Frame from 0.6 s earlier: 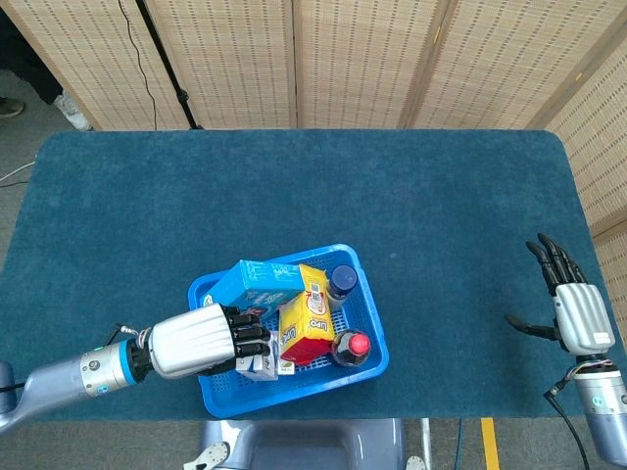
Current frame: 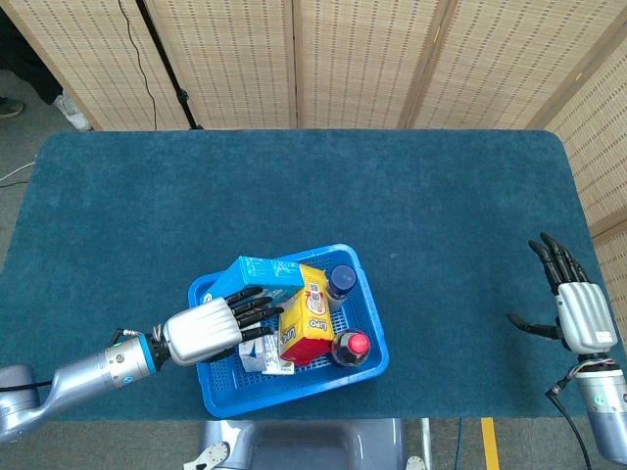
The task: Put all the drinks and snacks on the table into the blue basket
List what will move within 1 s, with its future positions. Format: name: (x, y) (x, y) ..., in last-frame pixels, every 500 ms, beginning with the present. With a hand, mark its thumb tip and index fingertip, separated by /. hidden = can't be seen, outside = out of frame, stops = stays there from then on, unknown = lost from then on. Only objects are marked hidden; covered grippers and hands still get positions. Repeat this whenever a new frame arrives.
white and blue milk carton: (255, 353) (241, 364) (241, 364)
left robot hand: (238, 350)/(271, 331) (224, 348)/(269, 302) (128, 297)/(130, 226)

